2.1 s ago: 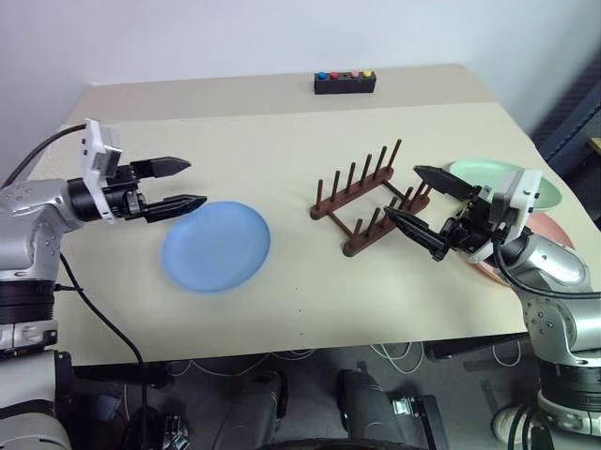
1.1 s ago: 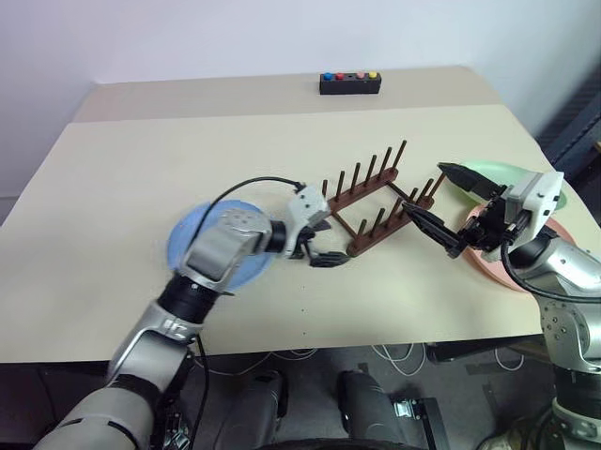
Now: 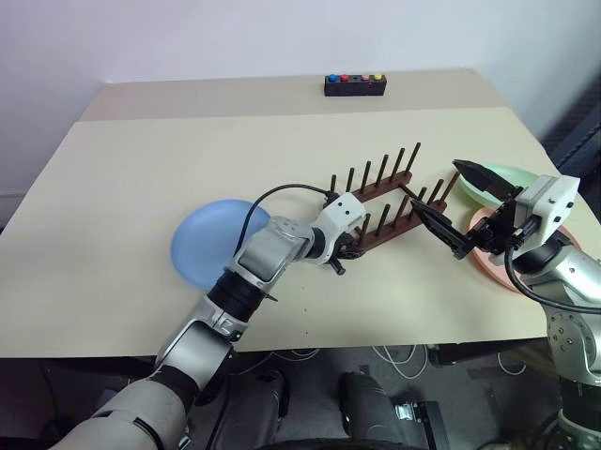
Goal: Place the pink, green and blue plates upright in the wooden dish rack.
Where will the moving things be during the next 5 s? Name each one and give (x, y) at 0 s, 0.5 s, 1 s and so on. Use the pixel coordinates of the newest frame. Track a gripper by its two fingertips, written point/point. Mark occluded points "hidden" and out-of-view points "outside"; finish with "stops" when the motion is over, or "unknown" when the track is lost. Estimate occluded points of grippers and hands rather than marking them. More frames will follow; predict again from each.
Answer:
wooden dish rack: (385, 200) (372, 200) (371, 209) (369, 209) (364, 208) (366, 207) (362, 200) (357, 188) (352, 176) stops
left gripper: (358, 243)/(364, 252) (323, 232)/(329, 243) (319, 234)/(323, 254) (305, 213)/(315, 235) (308, 251)/(314, 256) (326, 272)/(332, 277) (332, 243)/(335, 247) (326, 229)/(331, 233) (321, 216)/(326, 219) (317, 214)/(321, 217) (331, 215)/(341, 229)
right gripper: (409, 200)/(452, 161) (414, 201)/(456, 160) (418, 202)/(460, 163) (419, 201)/(455, 168) (416, 233)/(420, 229) (410, 253)/(415, 250) (410, 238)/(415, 234) (404, 225)/(408, 221) (397, 212)/(402, 208) (395, 211)/(401, 207) (387, 216)/(405, 199)

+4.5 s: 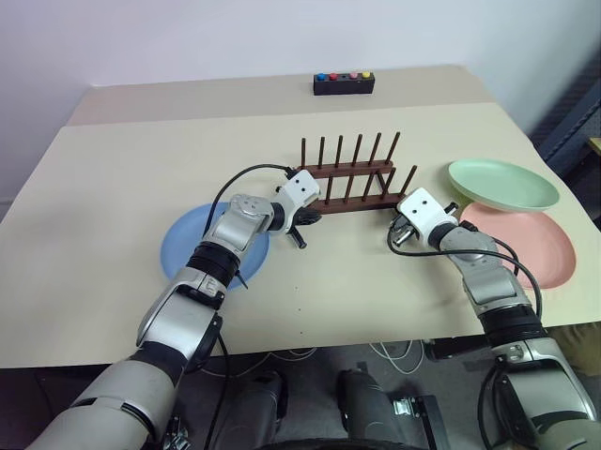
pink plate: (518, 244) (518, 244) (521, 245) (521, 246) (522, 248) (513, 194) (514, 98) (457, 77) (425, 106) (428, 107) (411, 141)
green plate: (505, 186) (505, 186) (507, 186) (507, 187) (509, 187) (502, 190) (498, 193) (491, 189) stops
left gripper: (317, 214)/(321, 217) (331, 215)/(341, 229) (316, 204)/(320, 242) (311, 196)/(313, 243) (309, 192)/(312, 240) (307, 186)/(311, 233) (303, 180)/(309, 224) (297, 170)/(307, 215) stops
right gripper: (395, 211)/(401, 207) (387, 216)/(405, 199) (446, 248)/(480, 225) (477, 277)/(509, 256) (492, 274)/(507, 264) (500, 211)/(511, 206) (522, 104)/(529, 102) (478, 76)/(484, 75) (441, 105)/(448, 103) (443, 105)/(450, 103) (417, 138)/(424, 137)

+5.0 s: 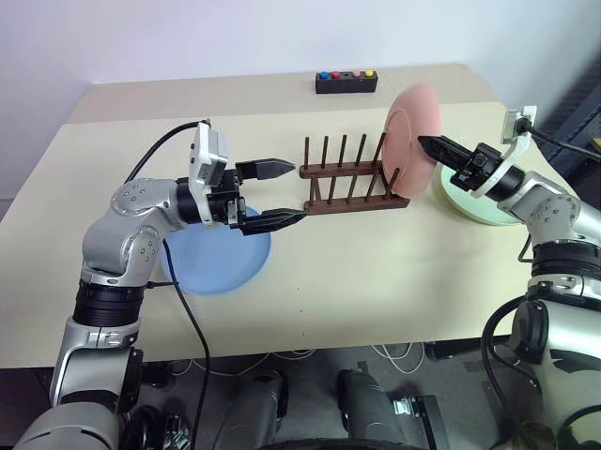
green plate: (490, 188) (491, 189) (492, 189) (489, 188) (489, 188) (502, 178) (532, 39) (460, 54) (399, 96) (373, 118) (368, 135)
left gripper: (296, 166)/(308, 213) (299, 167)/(311, 213) (302, 168)/(315, 214) (353, 188)/(375, 230) (345, 201)/(363, 244) (345, 201)/(364, 242) (337, 179)/(362, 216) (334, 183)/(359, 220) (331, 187)/(356, 226) stops
right gripper: (417, 138)/(424, 137) (461, 119)/(480, 116) (504, 100)/(537, 96) (465, 205)/(500, 188) (448, 215)/(473, 202) (467, 194)/(477, 190) (546, 14)/(552, 12) (480, 34)/(487, 33) (415, 76)/(421, 75) (386, 98)/(391, 97) (371, 111)/(378, 110)

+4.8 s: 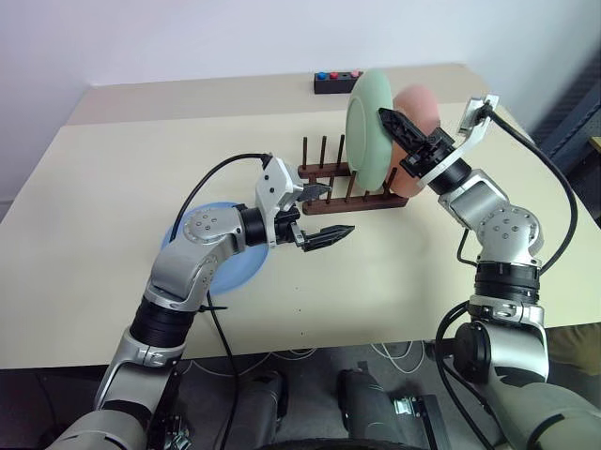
green plate: (369, 130) (365, 143) stops
blue plate: (213, 248) (213, 248) (213, 248) (214, 248) (215, 248) (215, 247) (215, 247) (217, 247) (228, 227) (230, 129) (254, 88)
left gripper: (332, 188)/(355, 227) (332, 188)/(355, 226) (332, 187)/(358, 226) (257, 185)/(285, 213) (181, 183)/(213, 201) (177, 212)/(177, 221) (192, 237)/(167, 241) (185, 243)/(174, 245) (190, 220)/(183, 223) (189, 149)/(185, 156) (205, 120)/(205, 129)
right gripper: (378, 110)/(384, 109) (361, 113)/(369, 112) (355, 124)/(382, 108) (355, 172)/(376, 142) (356, 221)/(369, 176) (353, 235)/(364, 183) (348, 229)/(362, 175) (347, 226)/(364, 172) (343, 223)/(359, 168) (312, 210)/(317, 150) (297, 179)/(295, 127)

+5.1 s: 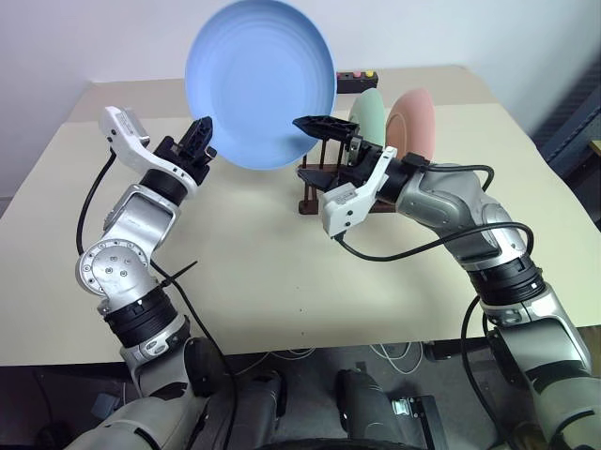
blue plate: (260, 83) (270, 79) (280, 75) (252, 161) (250, 181) (250, 181) (248, 181) (247, 181) (248, 181) (253, 189) (237, 224)
left gripper: (209, 117)/(210, 126) (224, 108)/(225, 117) (239, 99)/(240, 109) (242, 99)/(244, 109) (243, 100)/(245, 109) (240, 129)/(235, 137) (232, 174)/(216, 178) (238, 198)/(218, 198) (236, 202)/(224, 203) (222, 210)/(217, 214) (203, 235)/(195, 240)
right gripper: (296, 172)/(292, 122) (297, 167)/(294, 139) (299, 162)/(297, 156) (296, 178)/(293, 136) (298, 180)/(294, 131) (300, 181)/(298, 131) (300, 182)/(301, 132) stops

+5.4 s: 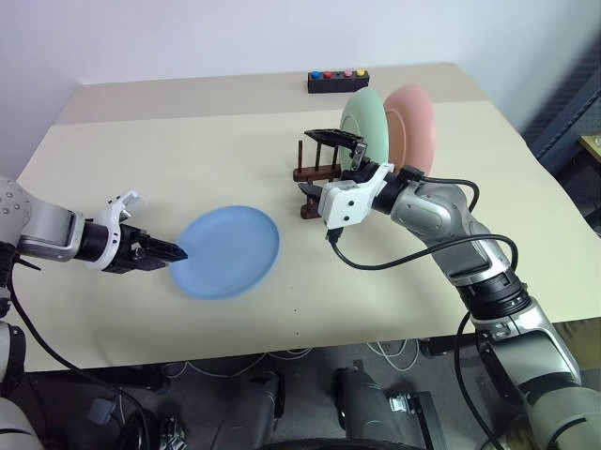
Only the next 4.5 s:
blue plate: (224, 252) (227, 259) (227, 259) (227, 256) (218, 197) (203, 96) (225, 55) (269, 57) (289, 68) (299, 71)
left gripper: (188, 256)/(177, 261) (192, 237)/(158, 247) (194, 242)/(166, 244) (191, 243)/(176, 243) (175, 201)/(167, 205) (163, 130)/(159, 137) (191, 108)/(191, 117) (237, 119)/(238, 128) (245, 119)/(245, 134) (249, 118)/(249, 144)
right gripper: (298, 184)/(303, 132) (299, 185)/(305, 133) (299, 187)/(307, 134) (300, 187)/(308, 136) (299, 176)/(310, 123) (302, 167)/(308, 114) (304, 165)/(301, 117) (303, 164)/(295, 121) (300, 155)/(295, 138) (299, 151)/(295, 144)

